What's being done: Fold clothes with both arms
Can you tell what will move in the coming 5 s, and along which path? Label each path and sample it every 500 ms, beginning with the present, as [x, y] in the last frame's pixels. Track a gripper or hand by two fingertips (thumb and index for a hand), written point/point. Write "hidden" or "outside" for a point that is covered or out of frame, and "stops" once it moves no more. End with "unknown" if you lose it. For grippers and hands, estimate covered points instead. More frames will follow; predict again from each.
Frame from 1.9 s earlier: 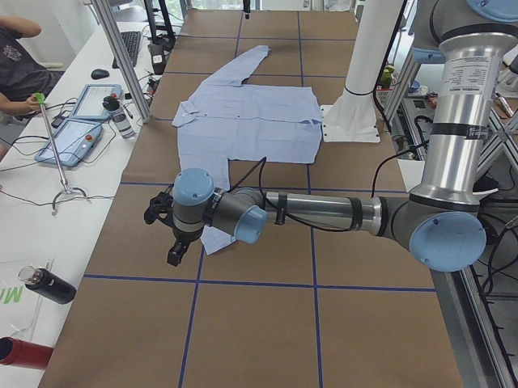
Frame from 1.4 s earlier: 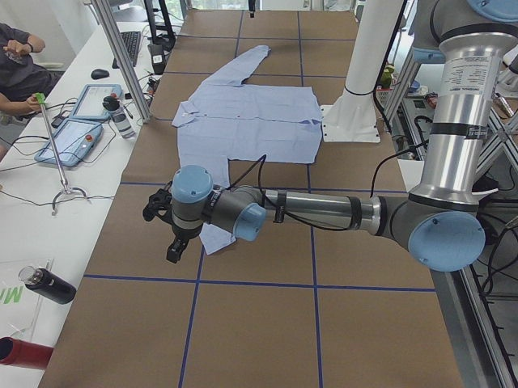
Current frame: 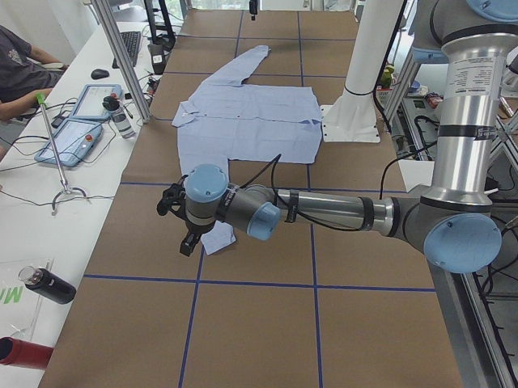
human hand on the left: [44, 91]/[49, 94] [42, 94]/[47, 97] [40, 97]/[44, 101] [38, 100]/[41, 104] [38, 102]/[41, 106] stops
robot's right gripper: [254, 21]/[256, 15] [255, 25]/[260, 21] [255, 36]/[261, 32] [257, 44]/[263, 39] [257, 47]/[262, 42] [256, 48]/[261, 44] [256, 49]/[261, 44] [258, 49]/[261, 46] [261, 48]/[261, 48] [259, 46]/[259, 46] [240, 49]/[240, 49]

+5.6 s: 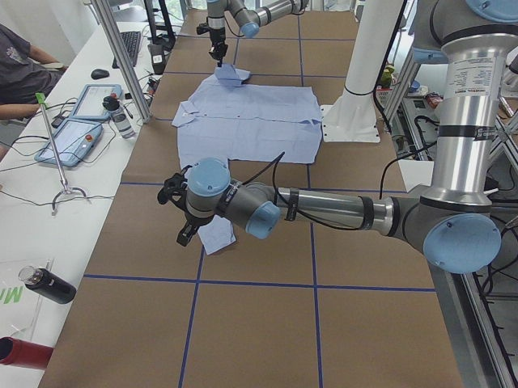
robot's left gripper: [187, 239]/[204, 216] [187, 238]/[204, 214] [188, 238]/[204, 214] [188, 238]/[204, 214] [189, 241]/[205, 217] [192, 246]/[206, 222] [199, 252]/[208, 228] [206, 250]/[211, 229] [210, 254]/[213, 237] stops
robot's right gripper: [220, 67]/[221, 67] [209, 88]/[209, 88] [208, 104]/[209, 104] [211, 111]/[211, 111] [209, 117]/[212, 115] [203, 117]/[215, 114] [204, 115]/[216, 112] [206, 114]/[219, 111] [207, 115]/[219, 111] [208, 114]/[220, 110] [208, 100]/[221, 98]

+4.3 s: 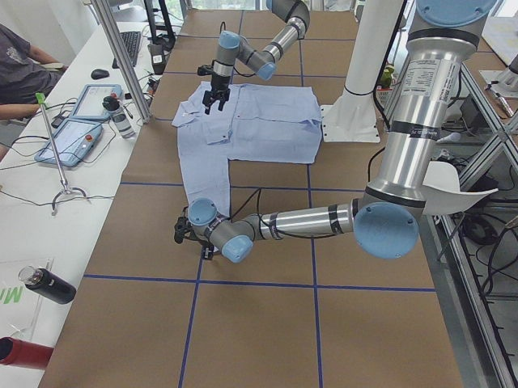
light blue long-sleeved shirt: [240, 133] [240, 133] [241, 133] [241, 132] [242, 130] [243, 128] [245, 126] [246, 123] stops
robot's left gripper: [211, 255]/[213, 239] [211, 254]/[214, 240] [212, 253]/[214, 241] [213, 252]/[214, 243] [212, 236]/[212, 236] [199, 174]/[199, 174] [206, 116]/[206, 116] [213, 84]/[212, 84] [219, 70]/[219, 70] [224, 69]/[224, 69] [231, 70]/[224, 57]
robot's right gripper: [207, 115]/[220, 111] [209, 105]/[221, 102] [207, 87]/[220, 85] [209, 75]/[221, 74] [210, 66]/[221, 65] [212, 56]/[222, 55] [220, 48]/[227, 45] [228, 45]/[233, 41] [231, 44]/[236, 39] stops

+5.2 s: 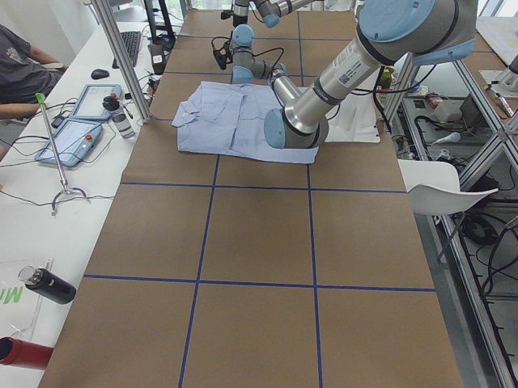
robot's left gripper: [236, 73]/[227, 56] [243, 99]/[239, 80] [247, 122]/[245, 103] [249, 128]/[247, 109] [249, 128]/[247, 109] [249, 129]/[247, 109] [249, 129]/[247, 110] [249, 129]/[247, 110] [249, 129]/[247, 110] [254, 139]/[250, 120] [284, 157]/[276, 140]
robot's right gripper: [234, 51]/[241, 47] [255, 71]/[263, 67] [288, 83]/[296, 80] [302, 88]/[311, 84] [303, 88]/[311, 85] [304, 88]/[312, 85] [306, 89]/[313, 86] [306, 90]/[314, 86] [309, 89]/[311, 88] stops

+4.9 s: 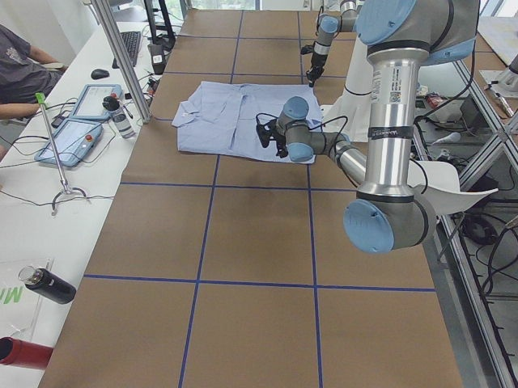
light blue long-sleeved shirt: [248, 122] [248, 122] [248, 122] [248, 122] [250, 120] [252, 118] [253, 117] [248, 116] [239, 116] [230, 116] [226, 116]
robot's left gripper: [276, 154]/[270, 137] [306, 164]/[298, 150] [314, 166]/[307, 154] [315, 166]/[308, 157] [311, 162]/[311, 162] [316, 155]/[316, 155] [321, 137]/[321, 137] [311, 125]/[311, 124] [281, 118]/[281, 118] [249, 115]/[249, 115] [223, 120]/[223, 120]
robot's right gripper: [310, 87]/[311, 87] [311, 86]/[311, 86] [311, 86]/[311, 86] [311, 86]/[311, 86] [311, 86]/[311, 86] [312, 83]/[312, 83] [313, 75]/[314, 74] [301, 68]/[301, 68] [278, 59]/[279, 59] [258, 56]/[258, 56] [241, 56]/[241, 56]

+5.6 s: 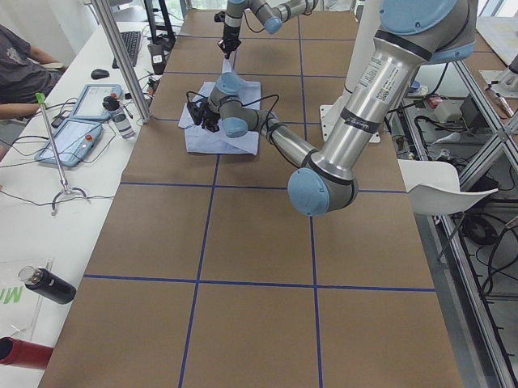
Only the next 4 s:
robot's left gripper: [204, 127]/[204, 127] [193, 134]/[193, 133] [183, 145]/[183, 144] [181, 149]/[177, 136] [186, 146]/[181, 128] stops
robot's right gripper: [227, 59]/[227, 59] [219, 69]/[219, 69] [213, 78]/[214, 78] [202, 76]/[212, 74] [216, 68]/[229, 65] [245, 79]/[255, 76] [252, 85]/[261, 81] [255, 86]/[259, 85] [267, 79]/[267, 79]

